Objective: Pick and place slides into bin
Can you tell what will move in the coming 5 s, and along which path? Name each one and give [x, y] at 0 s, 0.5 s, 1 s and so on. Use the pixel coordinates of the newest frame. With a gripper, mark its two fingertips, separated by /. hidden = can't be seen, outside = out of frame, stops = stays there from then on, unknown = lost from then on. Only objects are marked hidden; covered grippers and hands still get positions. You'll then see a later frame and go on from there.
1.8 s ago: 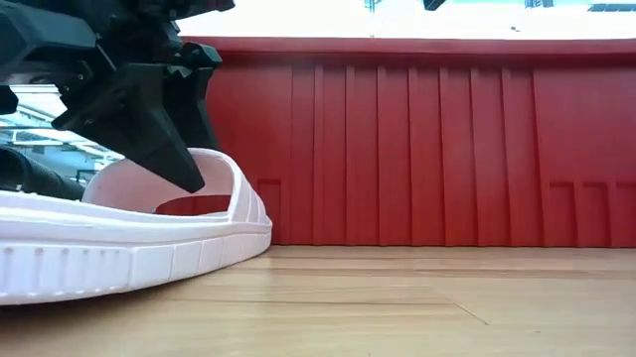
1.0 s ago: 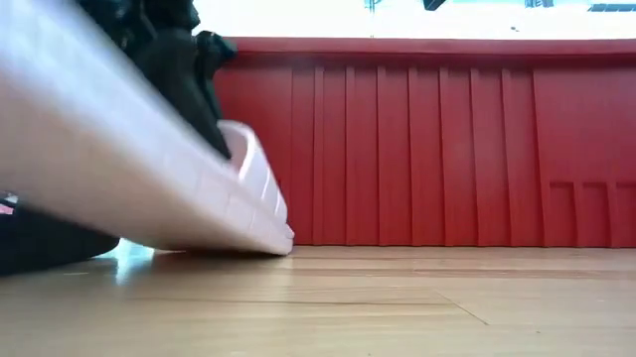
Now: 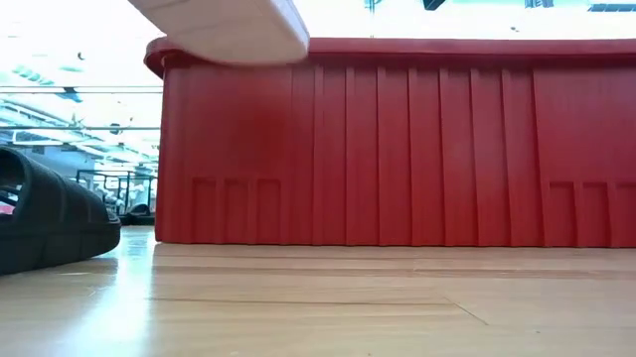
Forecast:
pale pink slide sandal: [227, 20] [235, 10] hidden [270, 8] [267, 21] [273, 41] hidden hidden hidden hidden hidden
left gripper: outside outside outside outside [282, 12]/[288, 12] [281, 38]/[288, 38] [286, 87]/[294, 87] [290, 119]/[298, 119] [288, 144]/[296, 144] [281, 167]/[289, 167] [275, 178]/[284, 178]
right gripper: [427, 9]/[433, 10] [426, 8]/[432, 9] [425, 5]/[431, 6] [387, 6]/[445, 19] [397, 24]/[444, 35] [403, 46]/[444, 55] [411, 67]/[449, 75] [413, 75]/[451, 83] stops

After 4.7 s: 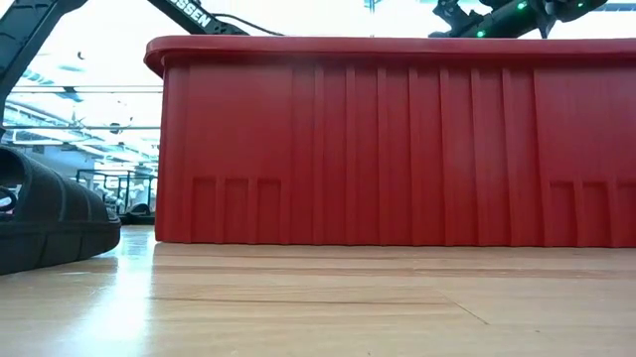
right gripper: [413, 79]/[451, 87] [413, 79]/[451, 87] [413, 79]/[451, 87] [416, 89]/[453, 97] [418, 102]/[456, 108] [425, 131]/[461, 135] [423, 163]/[456, 166] [419, 178]/[448, 179] [418, 180]/[442, 182] [419, 180]/[440, 182] [407, 166]/[427, 168]

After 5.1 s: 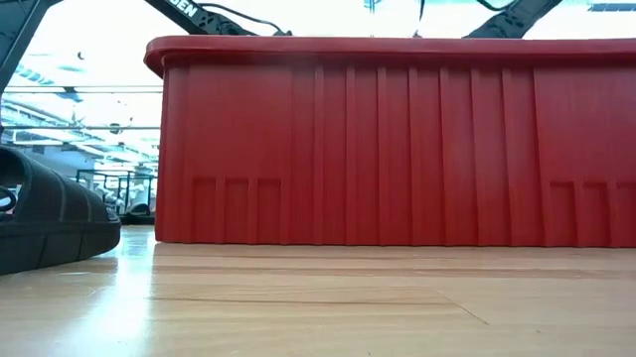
left gripper: [274, 175]/[294, 175] [274, 173]/[296, 173] [271, 165]/[295, 165] [265, 152]/[291, 152] [249, 113]/[274, 113] [233, 68]/[256, 70] [215, 20]/[233, 27] [195, 3]/[213, 11] outside outside outside
right gripper: [403, 163]/[423, 165] [396, 159]/[415, 161] [394, 159]/[419, 161] [393, 158]/[422, 160] [386, 129]/[422, 133] [378, 82]/[419, 91] [372, 30]/[417, 52] [378, 1]/[421, 30] outside outside outside

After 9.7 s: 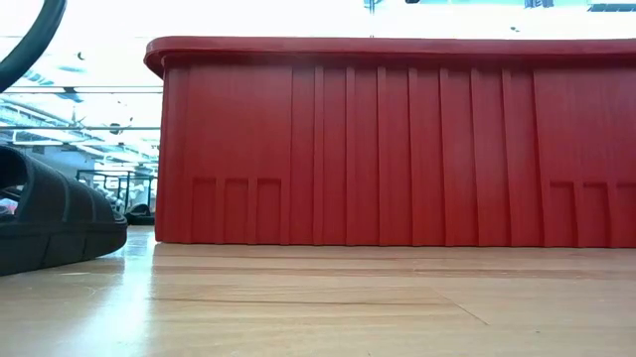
black slide sandal: hidden hidden [6, 151] [10, 140] [40, 75] [105, 13] [200, 7] [236, 6] [252, 12] [255, 28] [267, 44]
left gripper: outside outside outside outside outside outside outside outside outside [260, 22]/[268, 22] [270, 46]/[278, 46]
right gripper: outside outside outside outside outside [411, 6]/[417, 7] [418, 9]/[425, 10] [433, 8]/[440, 8] [402, 12]/[449, 19] [389, 31]/[440, 41] [386, 43]/[434, 54]

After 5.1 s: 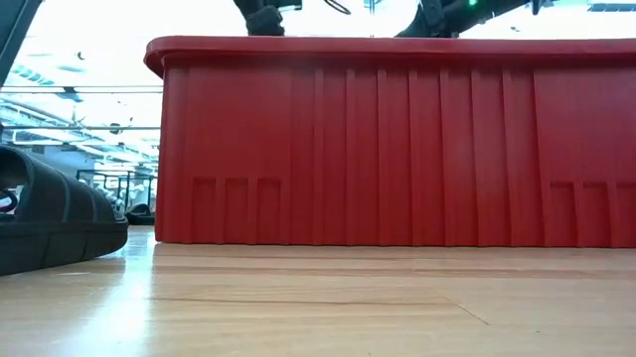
black slide sandal: [270, 48] [270, 61] hidden hidden hidden hidden hidden hidden hidden hidden hidden
left gripper: [272, 52]/[280, 52] [272, 67]/[280, 67] [266, 100]/[274, 100] [256, 91]/[264, 91] [252, 106]/[260, 106] [250, 125]/[259, 125] [250, 142]/[260, 142] [251, 158]/[262, 158] [252, 170]/[267, 170] [255, 165]/[275, 165] [258, 155]/[282, 155]
right gripper: [386, 46]/[433, 56] [390, 56]/[435, 63] [393, 69]/[437, 77] [394, 71]/[437, 79] [394, 71]/[437, 79] [394, 72]/[438, 80] [395, 73]/[439, 81] [396, 75]/[439, 83] [397, 80]/[439, 87] stops

